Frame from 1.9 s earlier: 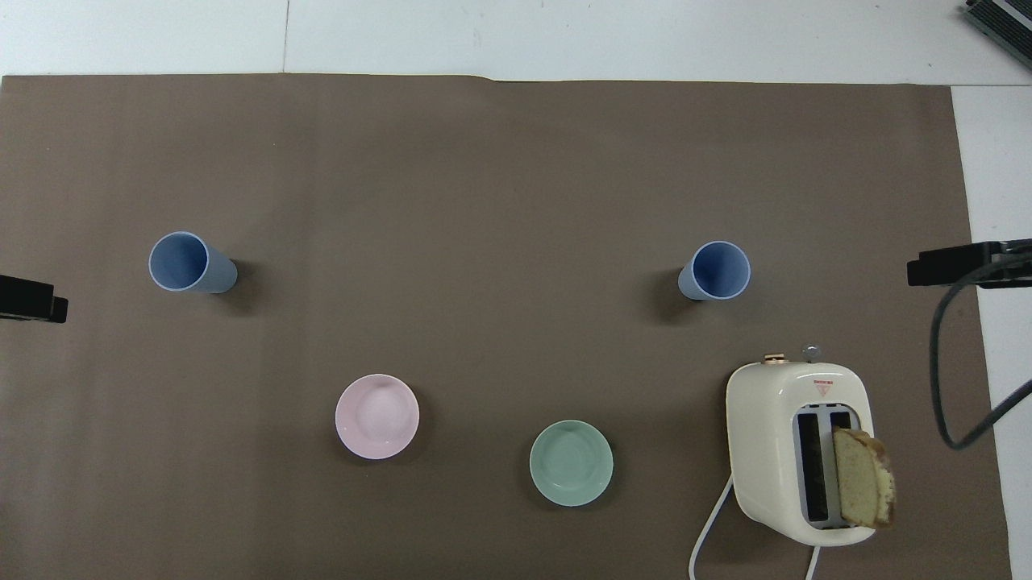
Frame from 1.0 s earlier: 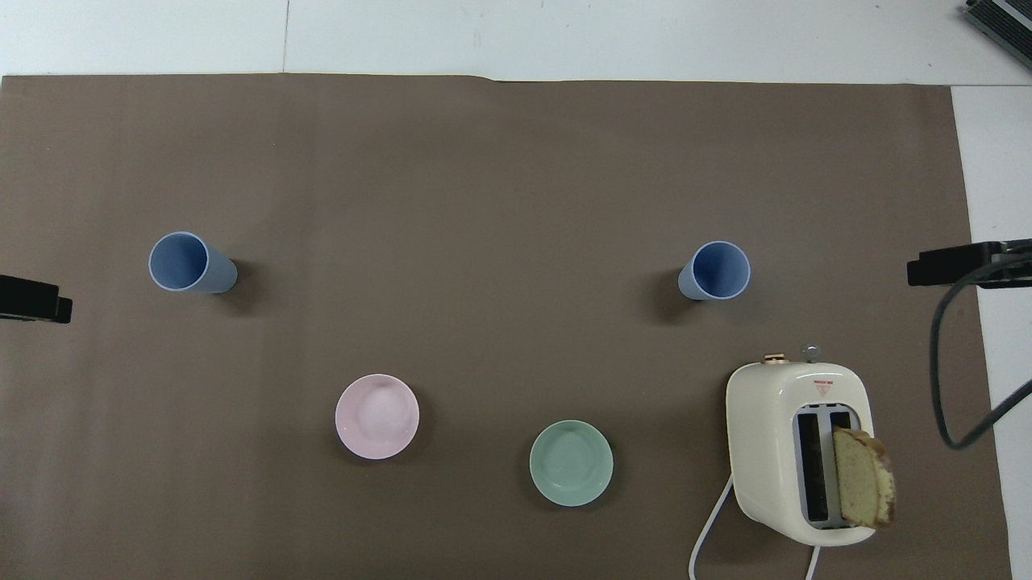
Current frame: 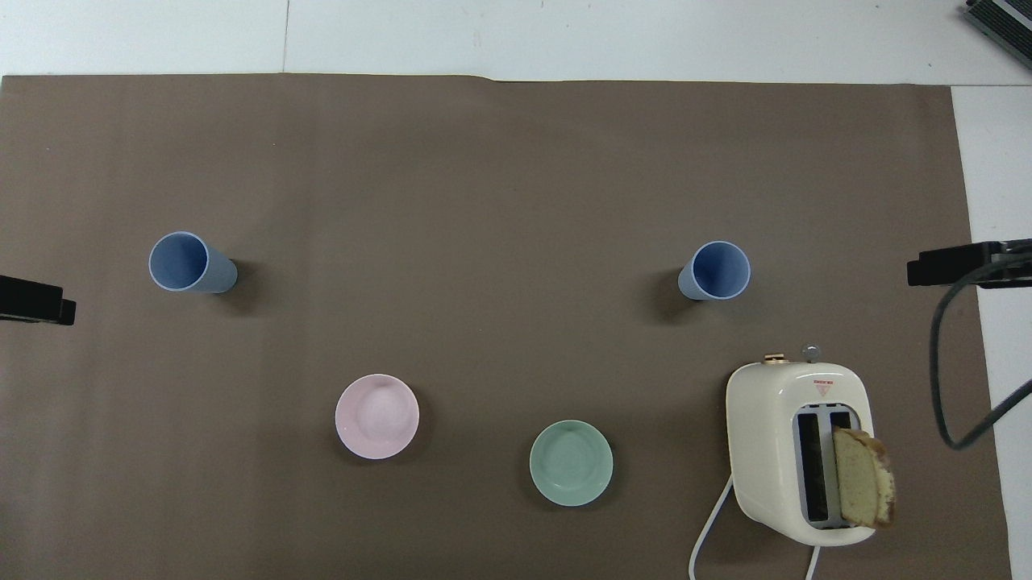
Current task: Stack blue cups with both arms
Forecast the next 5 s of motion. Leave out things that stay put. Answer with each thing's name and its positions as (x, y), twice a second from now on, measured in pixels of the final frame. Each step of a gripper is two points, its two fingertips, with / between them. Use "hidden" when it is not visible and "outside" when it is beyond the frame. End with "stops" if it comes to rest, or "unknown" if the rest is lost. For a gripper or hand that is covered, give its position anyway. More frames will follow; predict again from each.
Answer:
blue cup: (192, 264) (192, 264) (192, 264) (192, 264) (193, 264) (202, 256) (227, 227) (287, 220) (339, 228) (462, 284) (486, 288)
robot's left gripper: (64, 314)/outside (71, 313)/outside (107, 264)/(26, 274) (161, 262)/(97, 280) (188, 265)/(129, 283) (170, 272)/(161, 275) (172, 238)/(170, 239) (308, 239)/(305, 241) (451, 297)/(449, 298) (463, 299)/(461, 300) (468, 295)/(460, 298)

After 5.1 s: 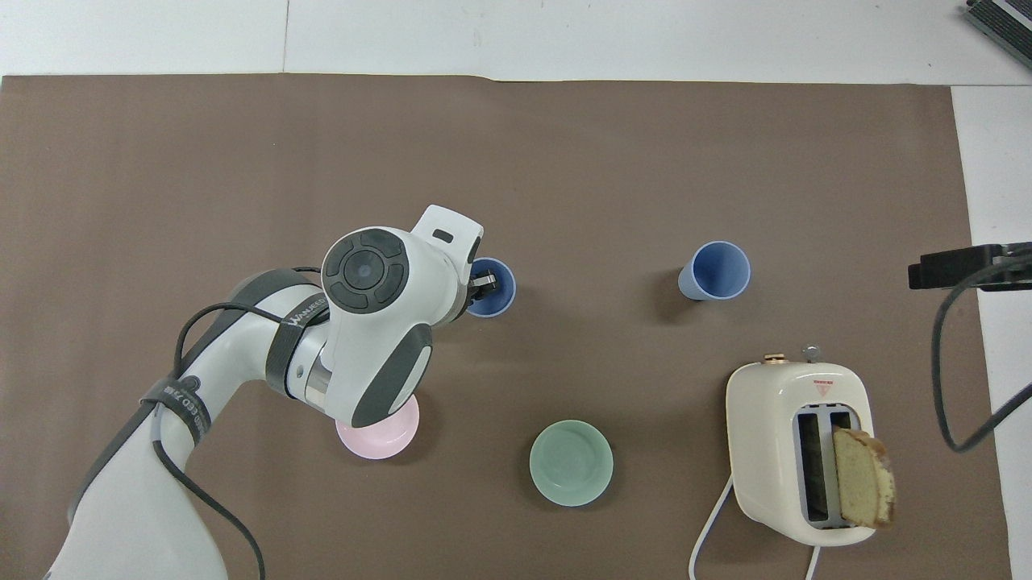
blue cup: (714, 272) (714, 272) (714, 272) (714, 272) (714, 272) (718, 274) (686, 262) (596, 260) (544, 273) (488, 278) (487, 271)
robot's left gripper: (470, 293)/(457, 298) (465, 263)/(409, 288) (336, 245)/(270, 267) (229, 268)/(157, 273) (157, 282)/(71, 279) (119, 299)/(24, 295) (99, 312)/outside stops
robot's right gripper: (1011, 278)/(916, 279) (927, 275)/(844, 279) (842, 260)/(774, 264) (796, 265)/(736, 269) (783, 266)/(726, 269) (755, 273)/(739, 274) (717, 262)/(713, 263) (627, 261)/(623, 261) (537, 294)/(533, 294) (528, 283)/(524, 283) (525, 275)/(522, 275)

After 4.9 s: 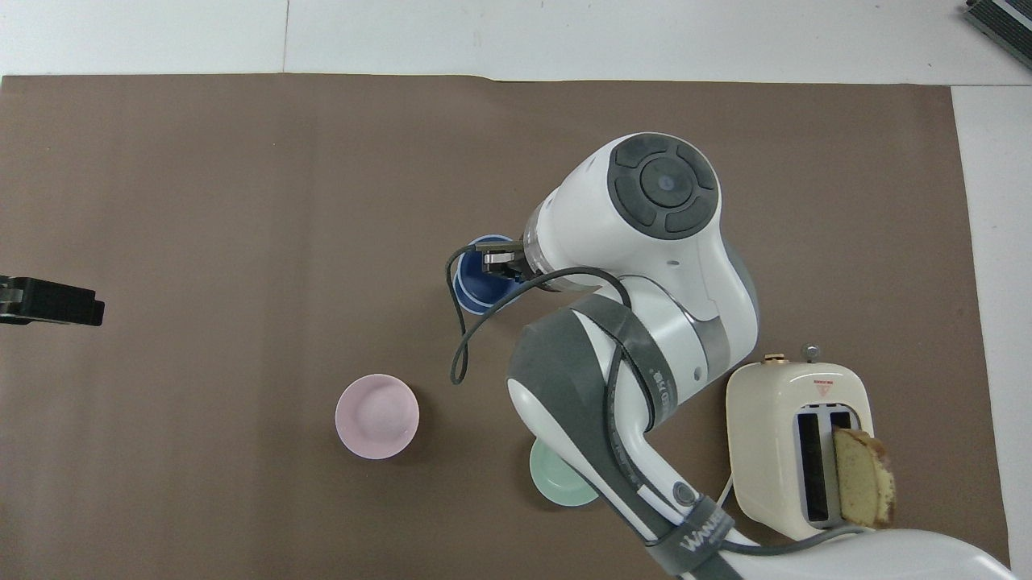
robot's right gripper: (527, 275)/(523, 275) (522, 280)/(518, 280) (517, 281)/(511, 281) (537, 280)/(495, 278) (635, 232)/(565, 233) (764, 214)/(687, 223) (828, 233)/(742, 241) (886, 264)/(797, 270) (920, 269)/(831, 278) (920, 269)/(831, 278) (942, 269)/(853, 274)

